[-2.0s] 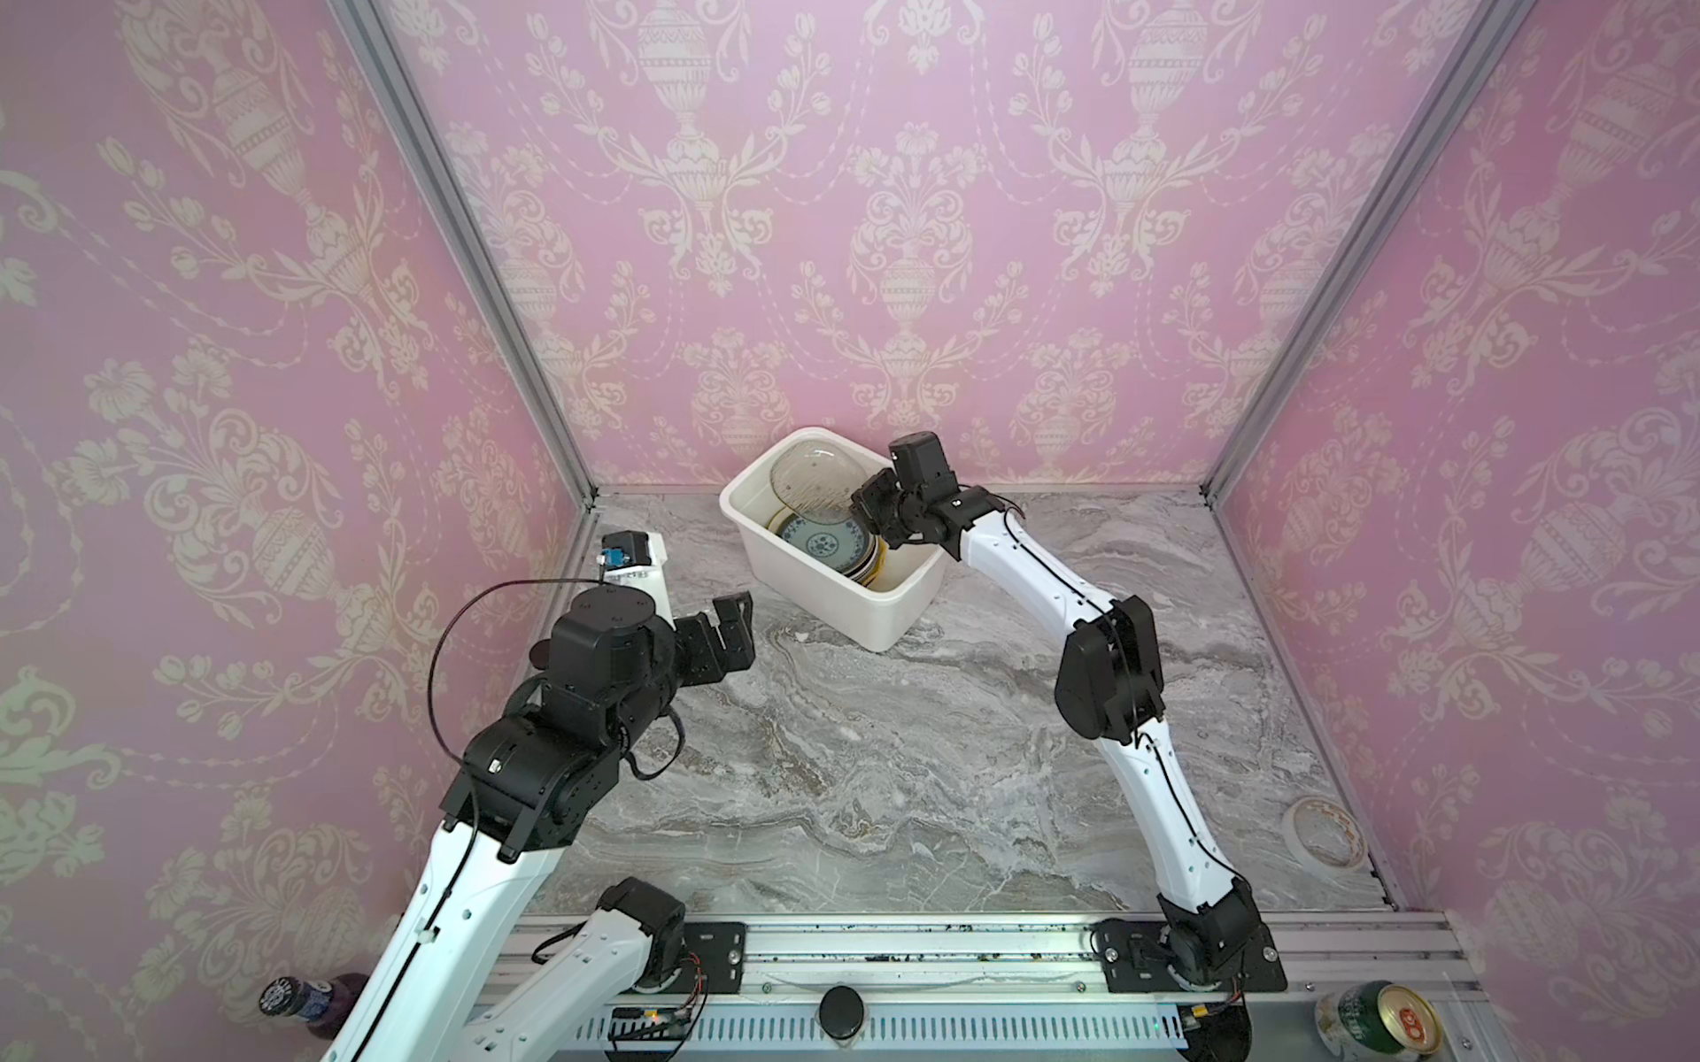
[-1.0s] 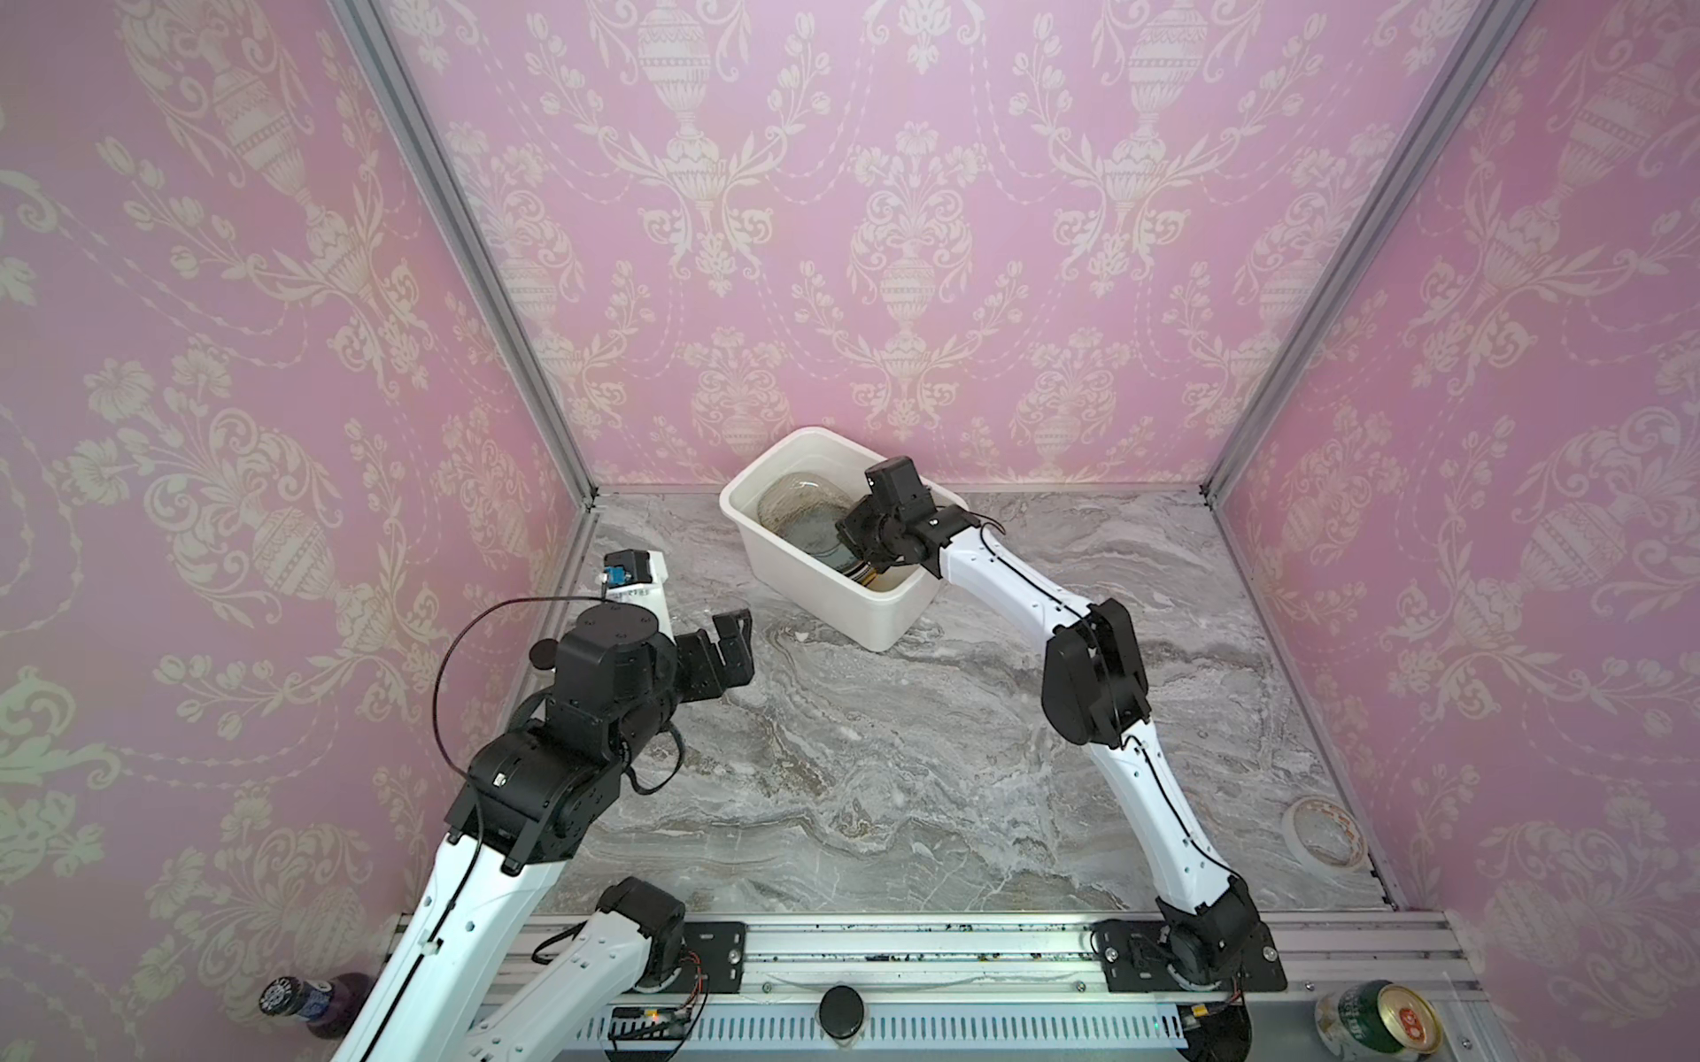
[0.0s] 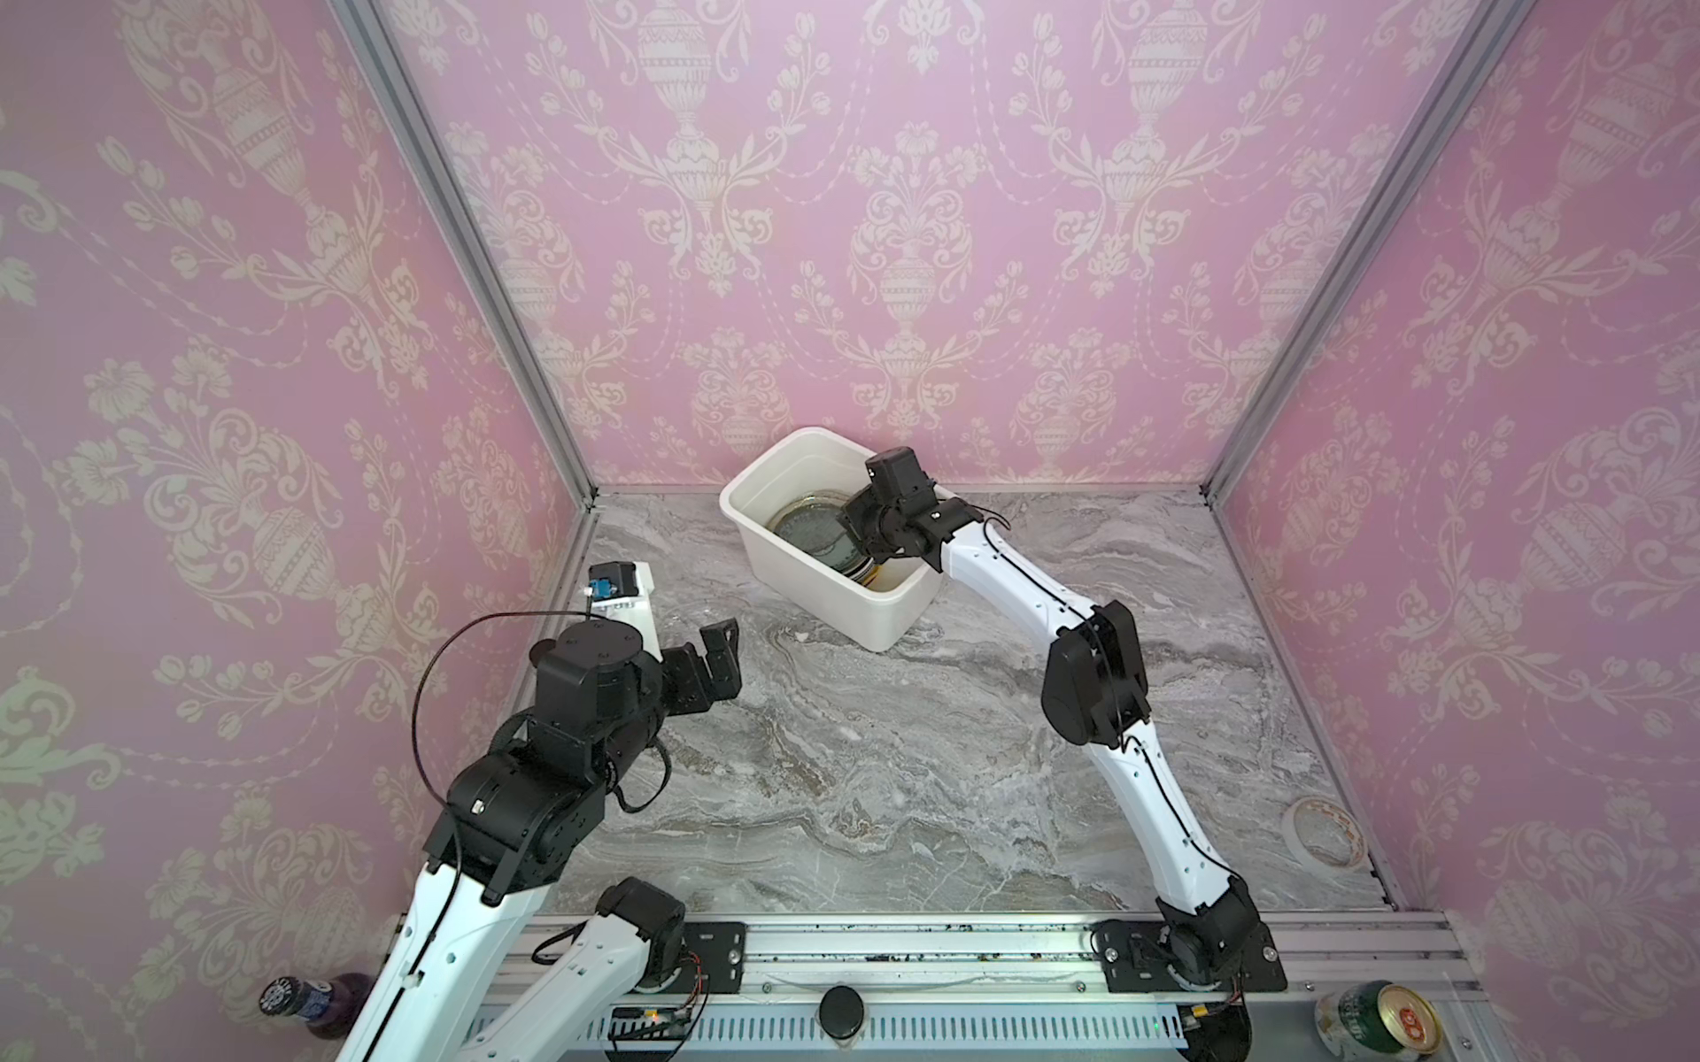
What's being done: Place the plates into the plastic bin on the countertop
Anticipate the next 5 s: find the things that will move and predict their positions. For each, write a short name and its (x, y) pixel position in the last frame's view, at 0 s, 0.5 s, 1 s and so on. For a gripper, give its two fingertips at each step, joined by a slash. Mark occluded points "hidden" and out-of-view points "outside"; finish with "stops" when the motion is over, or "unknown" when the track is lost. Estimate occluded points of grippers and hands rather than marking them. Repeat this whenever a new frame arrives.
clear glass plate: (712, 653) (712, 653) (712, 653) (712, 653) (712, 653) (712, 653) (712, 653) (712, 653) (722, 637) (778, 640) (802, 628)
robot's left gripper: (656, 638)/(737, 626) (644, 636)/(727, 621) (640, 660)/(722, 633) (661, 719)/(703, 663) (693, 705)/(704, 656) (700, 703)/(705, 665) (705, 700)/(708, 680) (703, 690)/(703, 687) (692, 677)/(693, 675) (730, 670)/(731, 669) (753, 657)/(755, 656)
robot's right gripper: (839, 515)/(848, 528) (838, 515)/(853, 538) (838, 484)/(861, 506) (843, 545)/(871, 550) (845, 570)/(873, 572) (844, 568)/(873, 568) (845, 568)/(872, 568) (845, 568)/(872, 569) (851, 545)/(878, 547) (845, 531)/(871, 532) (831, 611)/(849, 609)

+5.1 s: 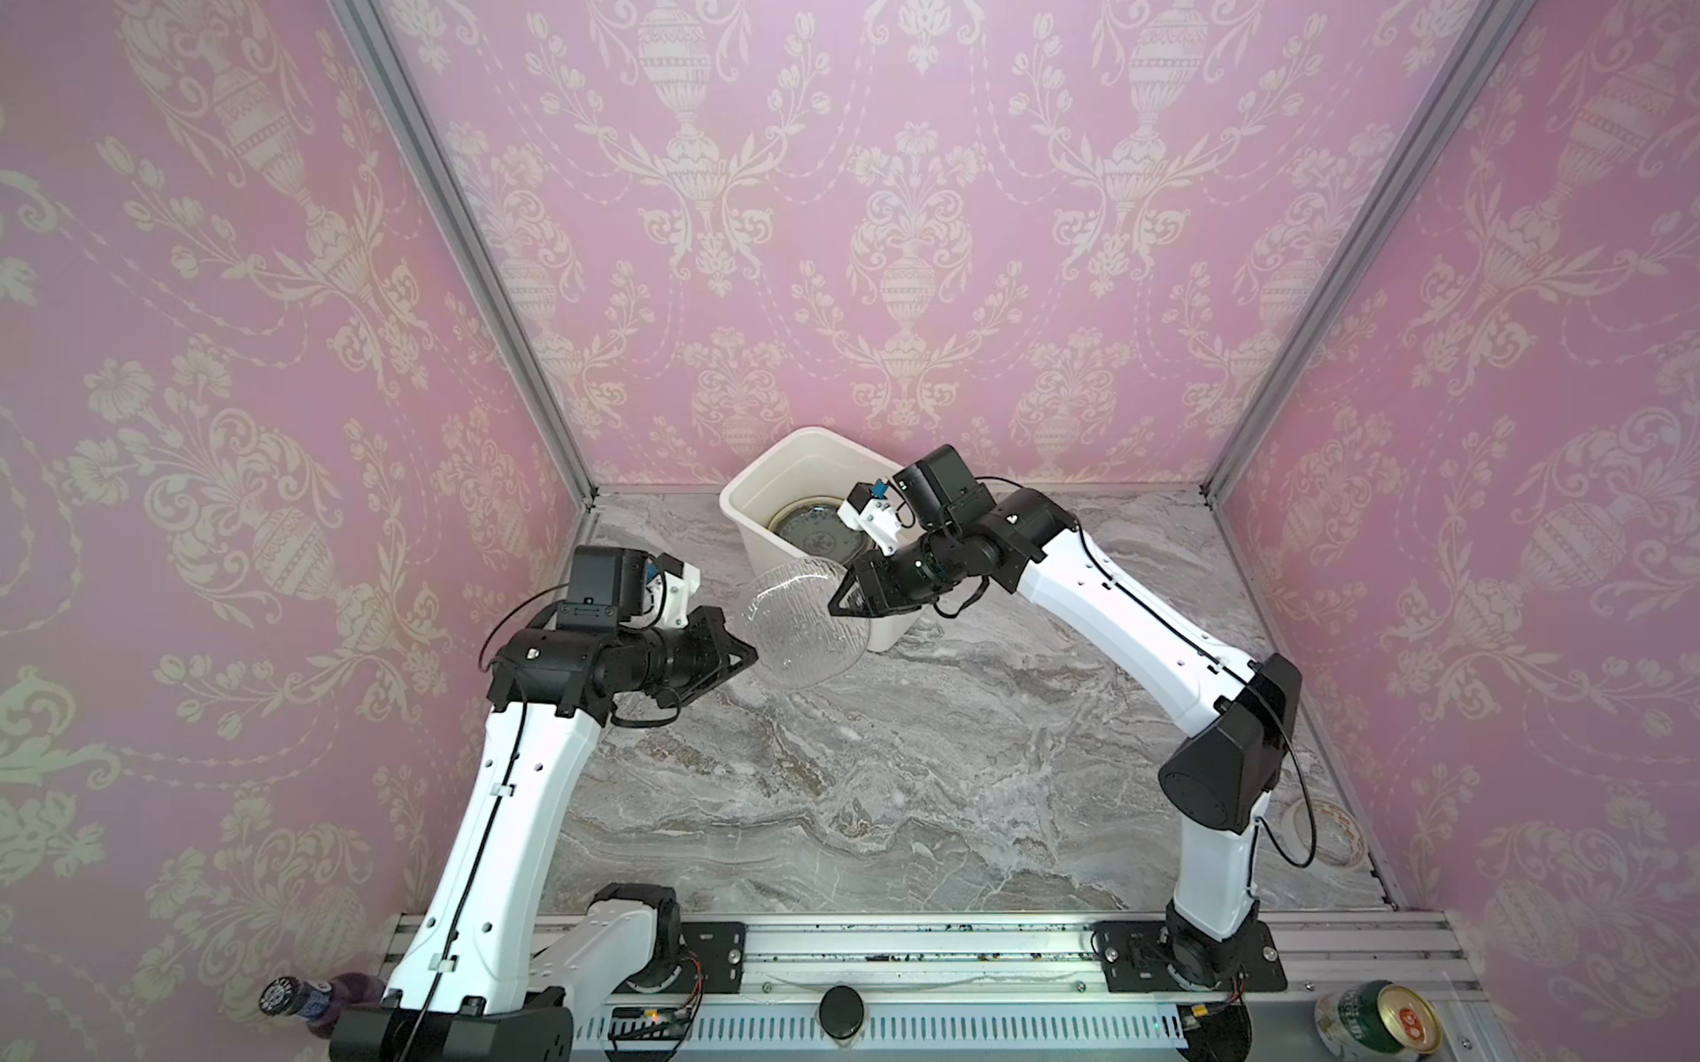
clear glass plate: (805, 627) (807, 624) (807, 651) (792, 727) stops
robot's left gripper: (754, 656)/(756, 655) (757, 657)/(759, 656) (739, 650)/(764, 632) (706, 649)/(749, 616) (705, 755)/(749, 715) (717, 811)/(744, 765) (730, 792)/(746, 752) (740, 779)/(750, 755) (744, 774)/(751, 757) stops
robot's right gripper: (832, 610)/(849, 608) (844, 594)/(860, 591) (854, 584)/(858, 584) (871, 539)/(881, 541) (853, 661)/(876, 661) (817, 674)/(844, 664) (808, 691)/(838, 677) (806, 694)/(834, 679) (812, 700)/(824, 693) (814, 699)/(819, 696) (801, 697)/(824, 683)

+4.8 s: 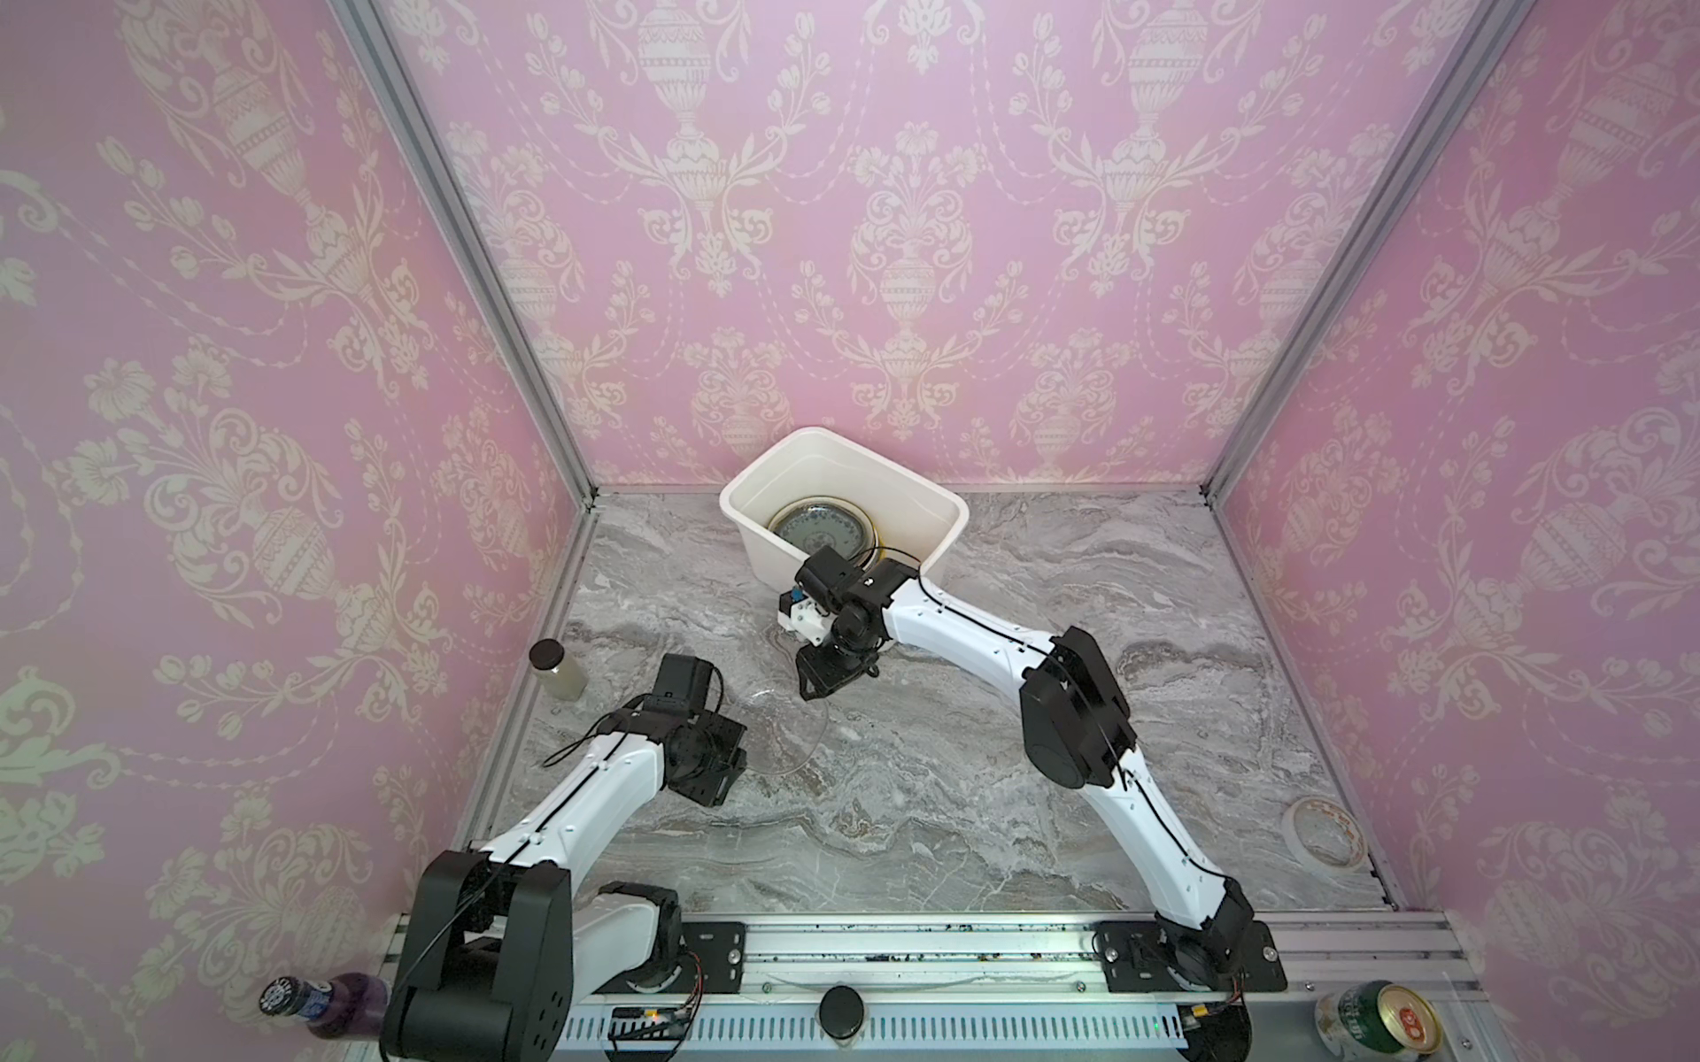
clear glass plate: (792, 727) (792, 716) (795, 696) (801, 680) (800, 675) (798, 602) (810, 519) (813, 496) (807, 502) (792, 502) (805, 523)
robot's left gripper: (742, 766)/(743, 764) (741, 756)/(742, 754) (744, 719)/(745, 718) (747, 696)/(748, 695) (747, 696)/(748, 694) (715, 674)/(762, 625) (673, 632)/(725, 588) (678, 630)/(732, 587) (678, 633)/(731, 590) (673, 638)/(727, 595) (666, 644)/(721, 601)
robot's right gripper: (804, 696)/(822, 685) (781, 670)/(812, 655) (805, 599)/(838, 591) (830, 655)/(854, 651) (829, 642)/(830, 642) (827, 598)/(829, 598) (874, 492)/(875, 493) (858, 510)/(858, 511) (852, 499)/(854, 501) (831, 504)/(832, 506) (831, 521)/(836, 529)

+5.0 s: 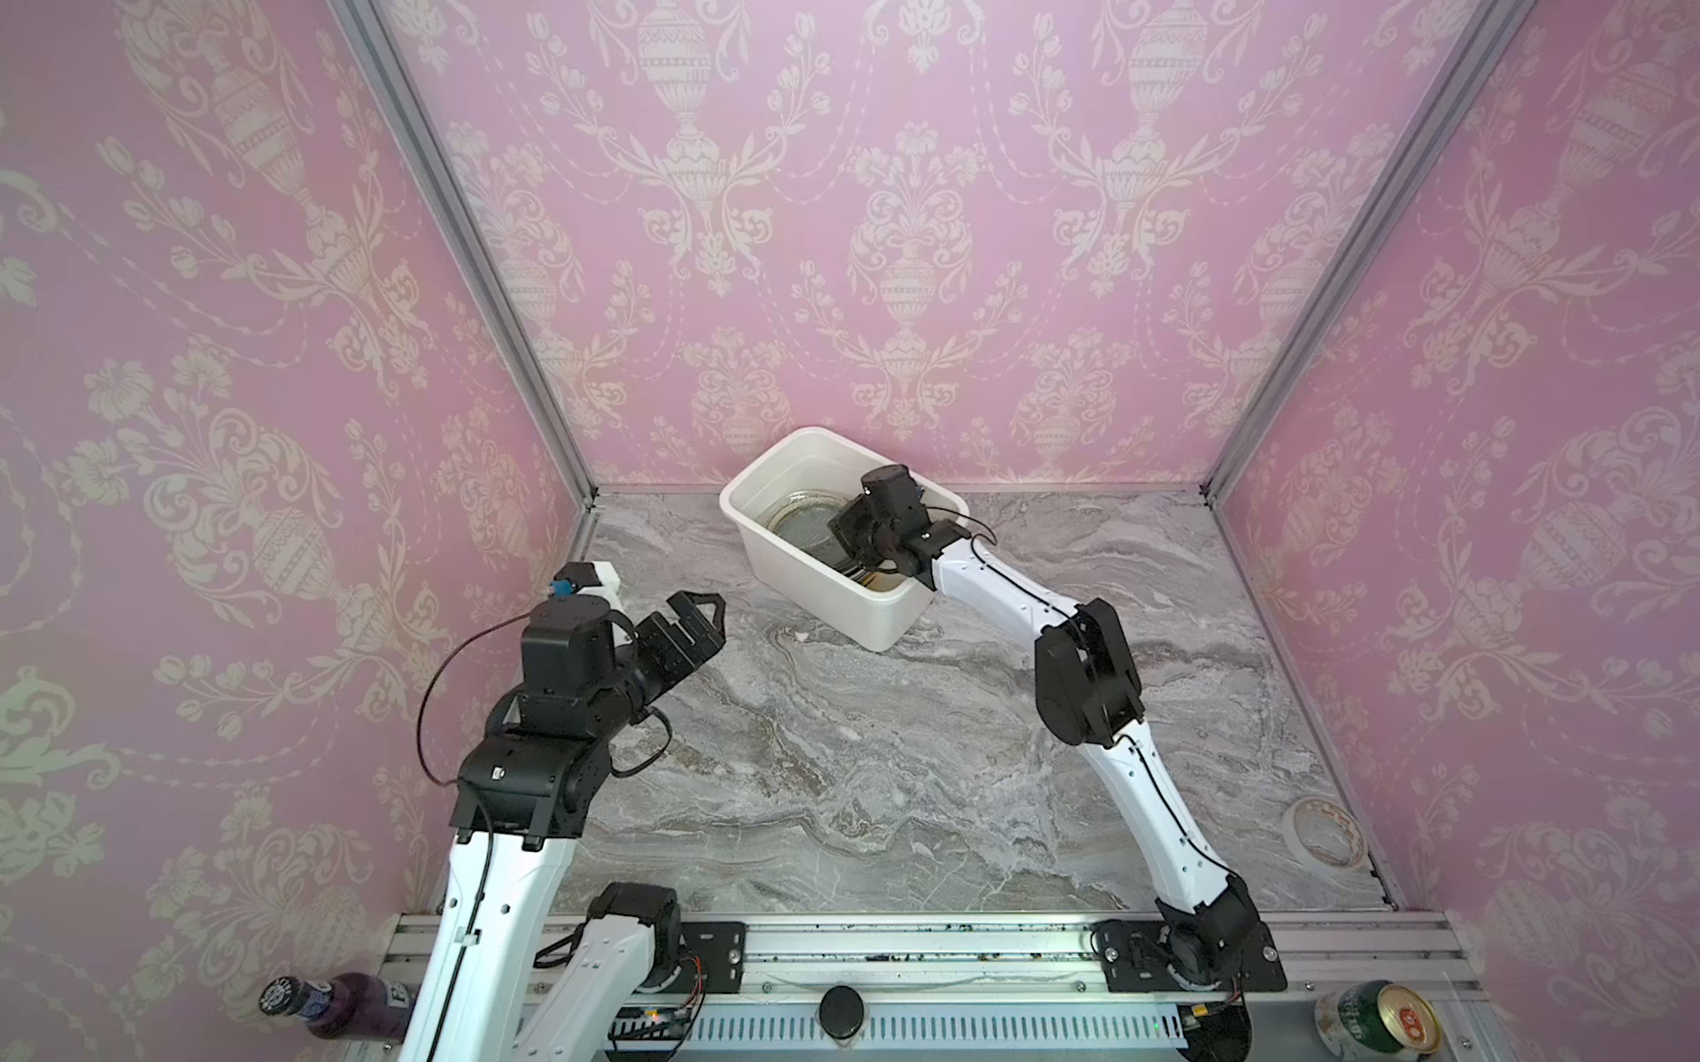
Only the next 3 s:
robot's left gripper: (666, 644)/(721, 601) (665, 644)/(720, 601) (645, 634)/(707, 593) (606, 655)/(680, 625) (599, 701)/(666, 674) (621, 662)/(684, 643) (648, 642)/(711, 633)
robot's right gripper: (831, 521)/(836, 529) (841, 516)/(855, 534) (854, 457)/(871, 476) (1024, 473)/(1066, 484) (1132, 681)/(1179, 690) (1089, 641)/(1140, 643) (1082, 630)/(1145, 633)

